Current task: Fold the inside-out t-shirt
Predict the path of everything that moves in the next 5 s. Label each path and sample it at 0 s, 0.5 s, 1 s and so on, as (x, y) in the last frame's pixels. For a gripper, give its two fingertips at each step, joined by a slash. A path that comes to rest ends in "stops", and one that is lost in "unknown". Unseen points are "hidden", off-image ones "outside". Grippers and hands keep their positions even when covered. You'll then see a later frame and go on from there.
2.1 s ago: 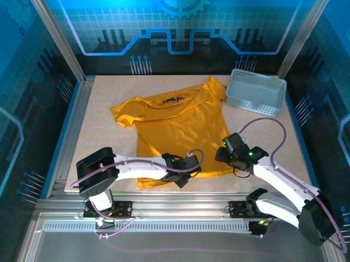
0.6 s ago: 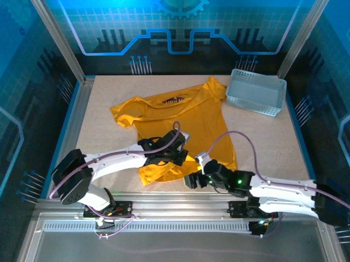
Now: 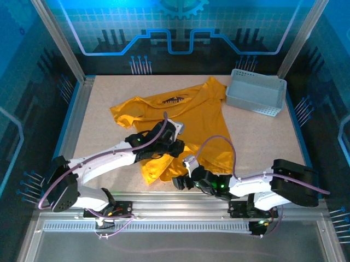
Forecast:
yellow t-shirt: (179, 129) (179, 128) (180, 127) (180, 126) (180, 125) (181, 125) (183, 126) (185, 128) (186, 120) (180, 117) (177, 119)
robot's left gripper: (183, 146)/(183, 146) (186, 140)/(186, 140) (187, 136)/(187, 136) (189, 134)/(189, 135) (191, 133)/(191, 133) (188, 129)/(189, 129) (194, 129)/(195, 129) (208, 130)/(208, 130) (217, 115)/(217, 116) (206, 105)/(207, 105) (179, 94)/(180, 94)
robot's right gripper: (174, 175)/(186, 166) (173, 166)/(186, 160) (171, 159)/(185, 153) (172, 140)/(187, 137) (173, 135)/(189, 134) (182, 132)/(198, 134) (181, 123)/(196, 128) (176, 114)/(190, 120) (173, 113)/(187, 119) (176, 117)/(190, 121) (187, 122)/(187, 122)

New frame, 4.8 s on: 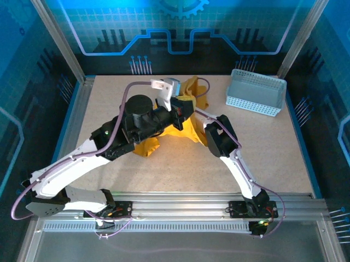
yellow t-shirt: (176, 117) (178, 123) (172, 132) (170, 133) (173, 140) (176, 140) (177, 140) stops
robot's left gripper: (195, 99)/(195, 99) (152, 87)/(153, 87) (132, 106)/(132, 106) (132, 122)/(132, 122) (123, 129)/(131, 126) (157, 122)/(171, 124) (165, 128)/(172, 129) (141, 102)/(141, 102) (141, 130)/(141, 130) (152, 133)/(153, 133) (151, 133)/(151, 133)
robot's right gripper: (182, 119)/(186, 120) (190, 127)/(190, 127) (184, 129)/(184, 129) (180, 127)/(181, 127) (187, 126)/(187, 126) (185, 126)/(185, 125) (183, 127)/(183, 127) (206, 114)/(206, 114) (219, 143)/(219, 143) (191, 130)/(206, 125) (184, 138)/(187, 136)

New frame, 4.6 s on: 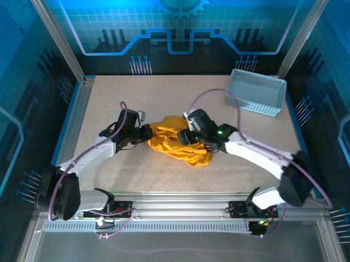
yellow t-shirt: (180, 140) (179, 140) (178, 140) (177, 140) (178, 142) (183, 132) (189, 120) (190, 120) (187, 128) (184, 136) (182, 140)
robot's left gripper: (152, 134)/(152, 134) (150, 133)/(150, 133) (142, 103)/(142, 103) (156, 129)/(166, 128) (161, 139)/(174, 139) (167, 134)/(168, 134) (159, 78)/(159, 78) (138, 137)/(138, 137) (135, 138)/(136, 138) stops
robot's right gripper: (182, 134)/(196, 128) (187, 135)/(188, 135) (216, 110)/(216, 110) (212, 129)/(212, 129) (210, 129)/(210, 129) (219, 122)/(219, 122) (247, 92)/(247, 92) (192, 156)/(200, 152) (199, 134)/(211, 131) (190, 139)/(199, 137) (198, 131)/(198, 131)

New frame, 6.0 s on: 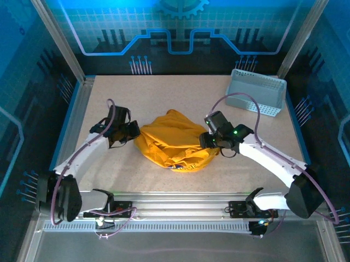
yellow t-shirt: (176, 142) (176, 142) (179, 140) (183, 126) (181, 141) (181, 141) (181, 141) (183, 142) (181, 143) stops
robot's left gripper: (138, 132)/(138, 132) (138, 130)/(138, 130) (136, 120)/(136, 120) (131, 95)/(131, 95) (138, 129)/(148, 127) (168, 145)/(180, 148) (182, 141)/(183, 141) (176, 142)/(176, 142) (170, 153)/(170, 153) (167, 157)/(168, 157) (161, 156)/(164, 157)
robot's right gripper: (203, 141)/(213, 139) (201, 142)/(210, 140) (207, 121)/(207, 121) (225, 109)/(225, 109) (191, 127)/(191, 127) (181, 122)/(181, 122) (182, 121)/(183, 121) (205, 106)/(205, 106) (187, 141)/(196, 139) (176, 143)/(184, 140) (181, 133)/(181, 133)

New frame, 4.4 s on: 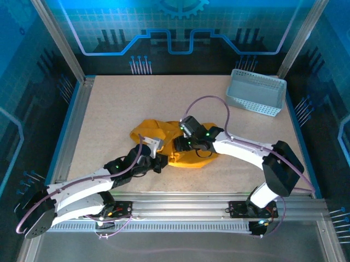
robot's left gripper: (167, 157)/(168, 157) (164, 157)/(167, 158) (155, 143)/(169, 147) (166, 139)/(182, 144) (176, 139)/(176, 139) (176, 140)/(176, 140) (175, 141)/(175, 142) (175, 142)/(176, 142) (168, 138)/(169, 138) (162, 144)/(170, 144) (168, 147)/(174, 148)
robot's right gripper: (178, 144)/(187, 142) (180, 134)/(180, 134) (186, 126)/(187, 126) (180, 132)/(180, 132) (189, 132)/(196, 130) (178, 150)/(185, 147) (181, 144)/(189, 141) (183, 142)/(183, 142) (188, 146)/(188, 145) (200, 155)/(200, 155) (191, 152)/(201, 147)

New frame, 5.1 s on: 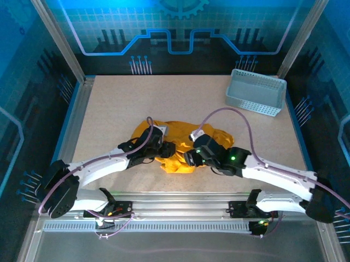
robot's left gripper: (168, 147)/(174, 148) (169, 147)/(174, 148) (165, 145)/(177, 147) (177, 149)/(189, 155) (183, 144)/(186, 146) (184, 147)/(184, 147) (185, 138)/(185, 138) (185, 139)/(185, 139) (184, 138)/(184, 138) (183, 127)/(189, 129) (179, 142)/(193, 149)
robot's right gripper: (187, 153)/(197, 148) (192, 151)/(192, 151) (205, 148)/(206, 148) (202, 144)/(203, 144) (203, 144)/(203, 144) (203, 133)/(206, 133) (194, 144)/(202, 140) (186, 148)/(191, 145) (185, 145)/(187, 144) (196, 134)/(196, 134) (195, 130)/(196, 130)

